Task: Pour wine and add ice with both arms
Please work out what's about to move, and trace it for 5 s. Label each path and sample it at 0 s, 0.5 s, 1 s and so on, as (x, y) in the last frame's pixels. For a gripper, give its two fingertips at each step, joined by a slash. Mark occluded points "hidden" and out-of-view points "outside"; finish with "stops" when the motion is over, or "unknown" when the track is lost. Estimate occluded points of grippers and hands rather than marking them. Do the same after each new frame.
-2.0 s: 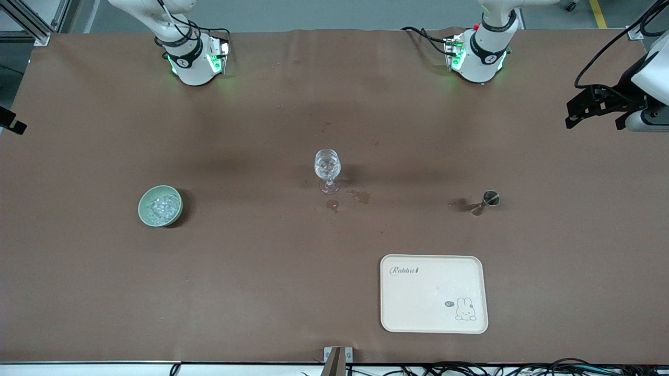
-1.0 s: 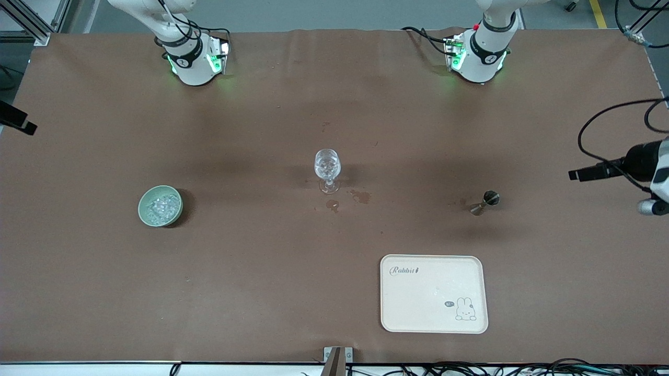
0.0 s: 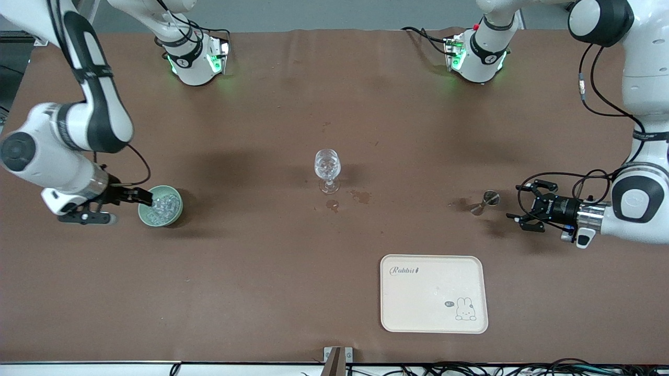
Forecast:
steel jigger: (485, 203) (485, 203) (485, 203) (485, 203) (485, 203) (485, 203) (484, 203) (484, 204) (468, 198) (436, 187) (390, 171)
clear ice cube: (163, 204) (163, 204) (163, 204) (163, 204) (163, 204) (163, 204) (163, 204) (163, 204) (135, 206) (89, 191) (41, 153)
robot's left gripper: (508, 214)/(516, 188) (490, 222)/(495, 198) (483, 222)/(486, 201) (479, 220)/(483, 200) (477, 213)/(481, 197) (478, 212)/(481, 198) (478, 211)/(481, 199) (478, 207)/(480, 202) (464, 204)/(466, 198) (427, 187)/(430, 180) (385, 171)/(388, 164)
robot's right gripper: (118, 201)/(148, 202) (142, 207)/(168, 207) (149, 207)/(165, 205) (150, 206)/(165, 205) (151, 205)/(165, 204) (153, 204)/(165, 203) (153, 203)/(165, 202) (155, 203)/(162, 202) (137, 206)/(144, 207) (72, 184)/(81, 186) (20, 130)/(31, 132)

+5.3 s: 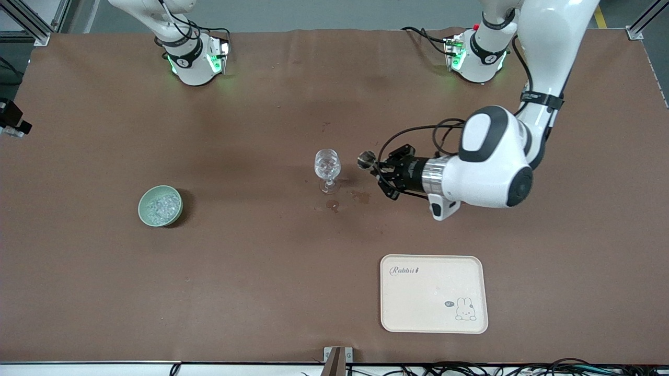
steel jigger: (367, 163) (344, 150) (335, 142) (335, 144) (336, 147) (334, 148) (344, 156) (404, 201) (455, 250) (460, 271) (459, 274)
clear ice cube: (16, 133) (18, 136) (18, 136) (17, 136) (17, 137) (17, 137) (24, 137) (73, 135) (175, 143) (269, 160) (319, 166)
robot's left gripper: (374, 172)/(377, 165) (356, 160)/(358, 154) (349, 151)/(351, 145) (352, 153)/(354, 146) (354, 156)/(355, 149) (351, 158)/(352, 151) (347, 158)/(350, 151) (410, 210)/(412, 202) (461, 259)/(460, 252) (456, 276)/(454, 269) (454, 279)/(452, 273)
robot's right gripper: (17, 127)/(28, 129) (21, 130)/(32, 132) (19, 131)/(30, 133) (18, 131)/(29, 133) (18, 132)/(29, 133) (18, 132)/(29, 134) (19, 132)/(30, 134) (70, 131)/(81, 133) (175, 134)/(185, 137) (269, 156)/(278, 159) (313, 159)/(320, 163)

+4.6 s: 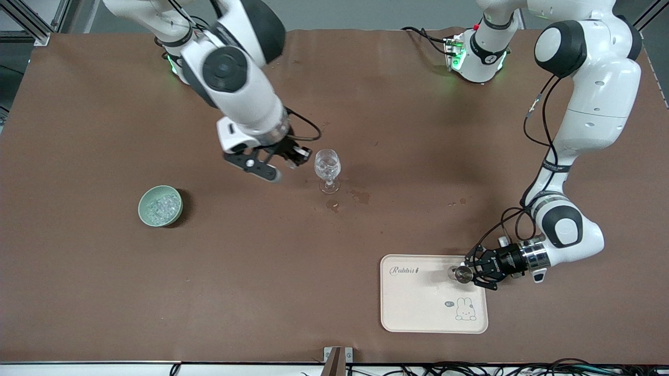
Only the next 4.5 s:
clear ice cube: (295, 164) (327, 166) stops
robot's left gripper: (456, 279)/(454, 272) (454, 280)/(451, 272) (475, 288)/(466, 261) (508, 277)/(505, 247) (532, 246)/(547, 219) (583, 173)/(622, 163) (610, 134)/(656, 128) (604, 125)/(647, 118) (586, 119)/(630, 115) (570, 118)/(614, 115)
robot's right gripper: (291, 158)/(299, 162) (316, 157)/(324, 160) (319, 154)/(326, 157) (320, 152)/(328, 155) (320, 153)/(328, 156) (319, 152)/(329, 157) (313, 151)/(333, 160) (261, 153)/(294, 168) (116, 150)/(155, 167) (3, 144)/(51, 154)

